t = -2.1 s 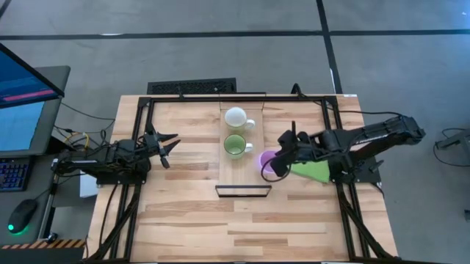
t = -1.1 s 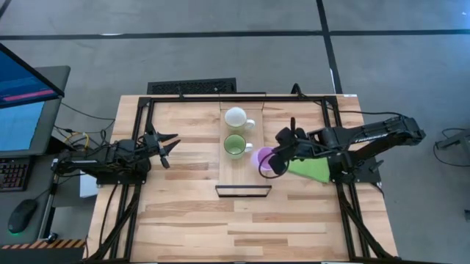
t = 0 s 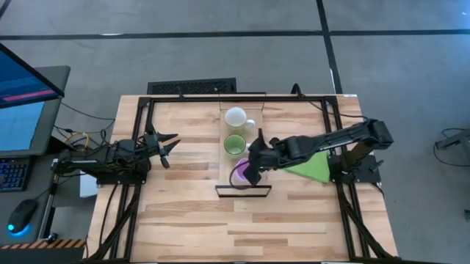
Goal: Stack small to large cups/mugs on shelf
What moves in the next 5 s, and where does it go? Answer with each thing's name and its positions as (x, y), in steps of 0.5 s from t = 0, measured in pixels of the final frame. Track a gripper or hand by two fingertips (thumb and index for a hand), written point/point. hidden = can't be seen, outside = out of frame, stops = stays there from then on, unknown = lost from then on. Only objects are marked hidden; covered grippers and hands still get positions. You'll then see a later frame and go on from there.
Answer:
purple mug: (245, 169) (242, 174) (239, 178) stops
robot's right gripper: (254, 161)/(254, 161) (246, 170)/(246, 170) stops

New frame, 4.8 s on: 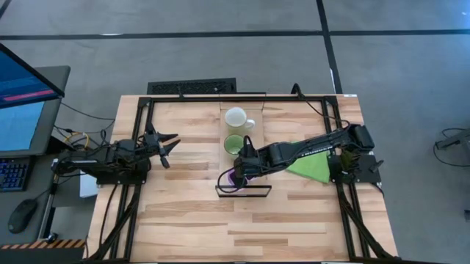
robot's right gripper: (244, 170)/(246, 169) (243, 171)/(246, 169) (243, 171)/(250, 166) (250, 155)/(256, 148) (276, 128)/(283, 120) (301, 108)/(310, 102) (305, 114)/(313, 110) (291, 109)/(298, 103) (299, 101)/(306, 95) (306, 108)/(312, 103) (312, 112)/(318, 107)

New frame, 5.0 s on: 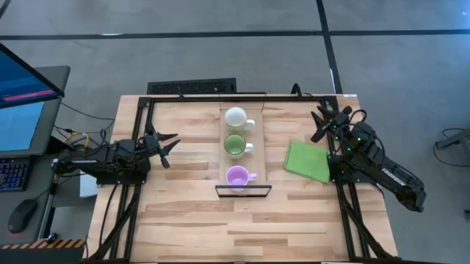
robot's left gripper: (178, 135)/(181, 139) (180, 138)/(182, 143) (182, 152)/(182, 158) (179, 124)/(181, 128) (169, 111)/(173, 114) (165, 114)/(169, 118) (166, 116)/(169, 119) (166, 116)/(170, 119) (166, 116)/(170, 119) (171, 119)/(174, 122) (172, 119)/(175, 122)

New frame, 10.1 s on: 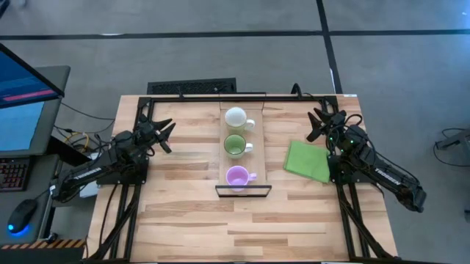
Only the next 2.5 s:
human hand: outside outside outside outside (2, 232)/(10, 217) (5, 221)/(18, 207)

